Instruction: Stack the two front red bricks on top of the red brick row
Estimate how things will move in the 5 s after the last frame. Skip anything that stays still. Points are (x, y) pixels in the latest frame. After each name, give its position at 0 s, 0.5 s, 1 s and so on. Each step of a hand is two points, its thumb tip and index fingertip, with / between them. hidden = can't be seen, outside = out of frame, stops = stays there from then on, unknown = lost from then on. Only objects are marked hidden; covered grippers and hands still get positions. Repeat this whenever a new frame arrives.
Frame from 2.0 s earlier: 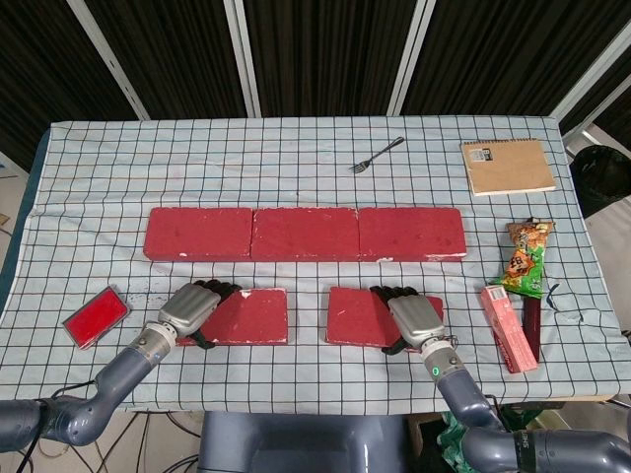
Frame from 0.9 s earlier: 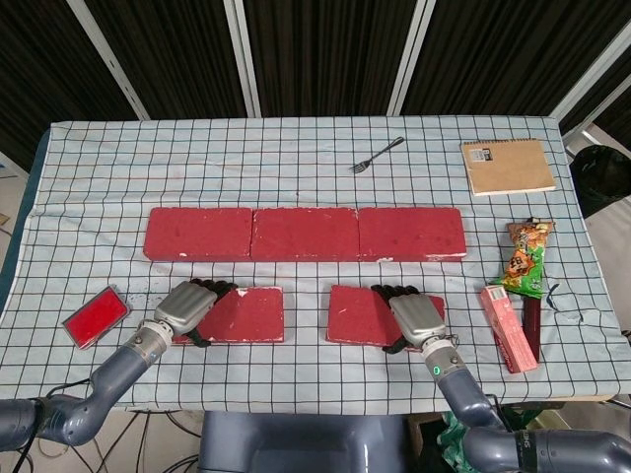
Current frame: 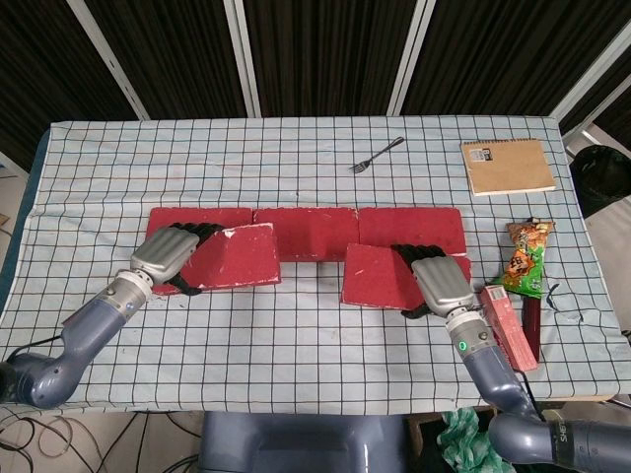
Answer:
red brick: (217, 259) (224, 223) (241, 214) (246, 219) (248, 222) stops
red brick: (407, 279) (408, 239) (390, 221) (371, 221) stops
left robot hand: (200, 292)/(224, 228) (208, 251)/(231, 191) (227, 241)/(248, 184) (231, 246)/(255, 191) (233, 249)/(258, 194) stops
right robot hand: (402, 313)/(391, 246) (405, 272)/(390, 208) (387, 248)/(374, 190) (371, 249)/(354, 192) (364, 248)/(347, 191) stops

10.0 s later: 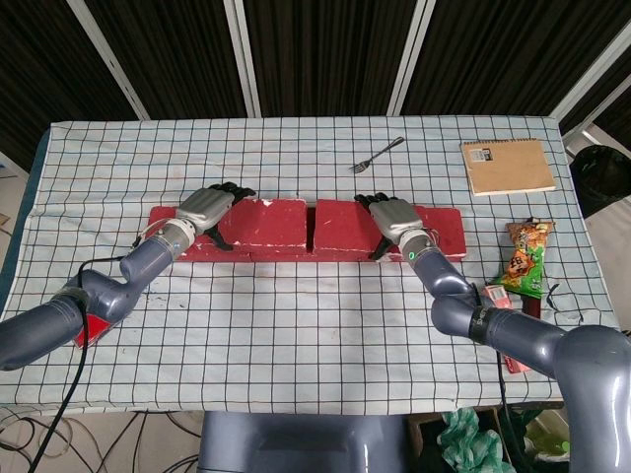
left robot hand: (233, 247)/(254, 192) (233, 247)/(254, 192) (232, 247)/(254, 192) (232, 246)/(253, 191) (231, 246)/(253, 190) (230, 246)/(251, 190) (226, 247)/(248, 191) (224, 247)/(246, 191) (223, 248)/(245, 191) (226, 249)/(246, 192) (220, 249)/(242, 192)
right robot hand: (370, 257)/(355, 198) (370, 255)/(353, 197) (372, 253)/(354, 195) (374, 252)/(356, 194) (375, 253)/(356, 195) (377, 253)/(358, 195) (379, 253)/(360, 195) (380, 252)/(360, 194) (379, 251)/(359, 193) (379, 249)/(359, 189) (382, 247)/(364, 184)

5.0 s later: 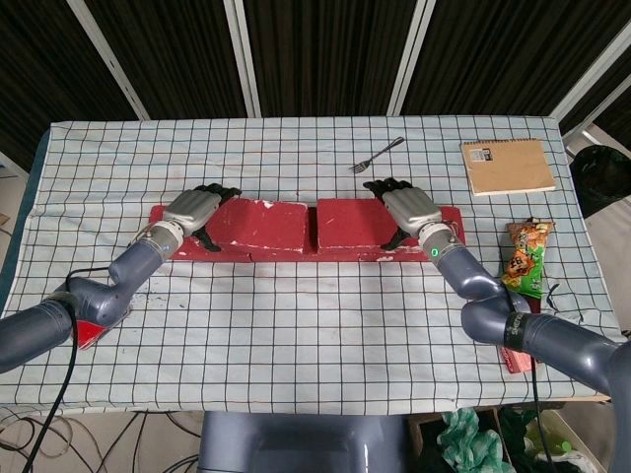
red brick: (249, 224) (250, 224) (250, 224) (252, 224) (252, 224) (252, 224) (251, 224) (251, 224) (253, 224) (260, 225) (264, 225)
left robot hand: (220, 249)/(242, 192) (219, 251)/(239, 194) (218, 249)/(238, 192) (221, 251)/(241, 193) (225, 251)/(245, 193) (219, 249)/(240, 189) (195, 245)/(217, 186) (159, 249)/(176, 205) (172, 265)/(193, 219) (181, 269)/(201, 220) (183, 268)/(203, 220)
right robot hand: (382, 247)/(364, 184) (387, 246)/(372, 182) (391, 247)/(377, 183) (394, 247)/(379, 184) (397, 247)/(382, 184) (399, 247)/(384, 184) (399, 249)/(385, 186) (400, 249)/(386, 186) (402, 248)/(388, 185) (405, 247)/(392, 184) (407, 248)/(395, 184)

